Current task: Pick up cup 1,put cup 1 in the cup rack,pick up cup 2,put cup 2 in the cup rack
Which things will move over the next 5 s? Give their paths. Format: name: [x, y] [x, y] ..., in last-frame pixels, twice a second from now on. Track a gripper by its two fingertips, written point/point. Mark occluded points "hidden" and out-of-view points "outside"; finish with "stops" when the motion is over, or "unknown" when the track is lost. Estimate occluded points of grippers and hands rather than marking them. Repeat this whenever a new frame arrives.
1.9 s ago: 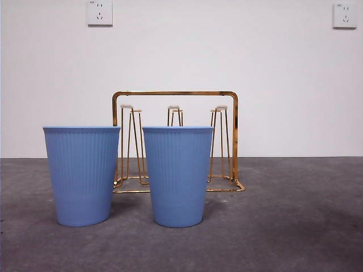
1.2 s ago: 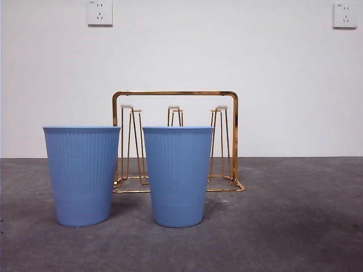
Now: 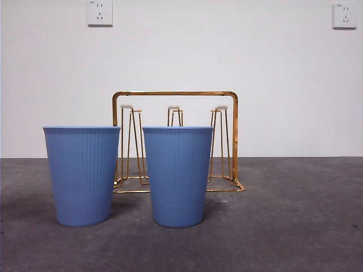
blue ribbed cup: [178, 174] [178, 174] [178, 174] [178, 174] [178, 174] [178, 174] [181, 165] hidden hidden hidden hidden
right gripper: outside outside outside outside [194, 64]/[246, 92] [180, 130]/[224, 145] [204, 145]/[214, 149] outside outside outside outside

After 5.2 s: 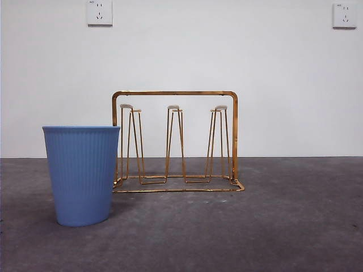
blue ribbed cup: hidden hidden hidden hidden hidden hidden hidden [229, 11] [230, 36] [225, 61] [221, 78]
left gripper: outside outside outside outside outside outside outside outside [211, 35]/[251, 24] [209, 64]/[246, 57] [206, 79]/[241, 74]

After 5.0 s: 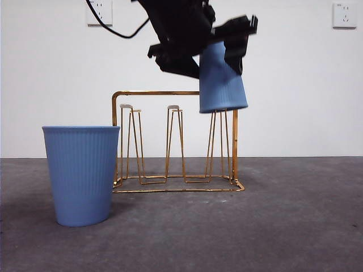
blue ribbed cup: [221, 78] [221, 100] [220, 123] [218, 136] [220, 136] [223, 138] [224, 139] [219, 139] [217, 136] stops
left gripper: [206, 80]/[240, 75] [205, 99]/[240, 98] [204, 122]/[239, 123] [203, 134]/[238, 136] [204, 135]/[240, 136] [204, 139]/[242, 139] [205, 144]/[246, 143] [203, 144]/[246, 139] [200, 134]/[243, 125] [198, 107]/[242, 88] [199, 50]/[244, 14]

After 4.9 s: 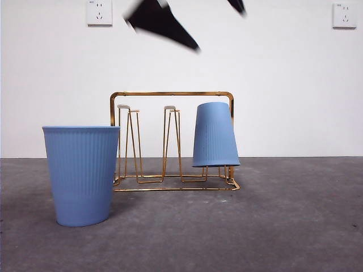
blue ribbed cup: [82, 173] [82, 173] [81, 171] [76, 163] [90, 93] hidden hidden hidden hidden hidden hidden
right gripper: outside outside [112, 81]/[149, 105] [109, 126]/[125, 137] [107, 153]/[112, 156] outside outside outside outside outside outside

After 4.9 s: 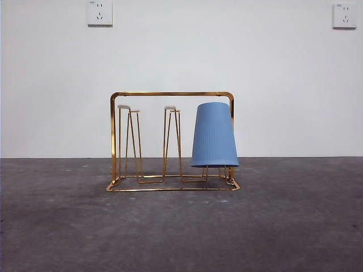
blue ribbed cup: hidden hidden hidden [118, 11] [118, 32] [119, 60] [118, 90] [122, 107] [126, 124] [127, 133] [125, 135]
left gripper: outside outside outside [99, 5]/[147, 6] [101, 32]/[146, 34] [102, 62]/[145, 66] [101, 93]/[143, 97] [105, 110]/[147, 114] [110, 127]/[151, 132] [110, 137]/[151, 142] [105, 155]/[149, 160]

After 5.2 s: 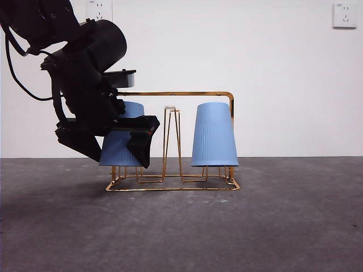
left gripper: [103, 163]/[147, 168] [97, 153]/[141, 154] [63, 125]/[112, 109] [35, 52]/[81, 1] outside outside outside outside outside outside outside

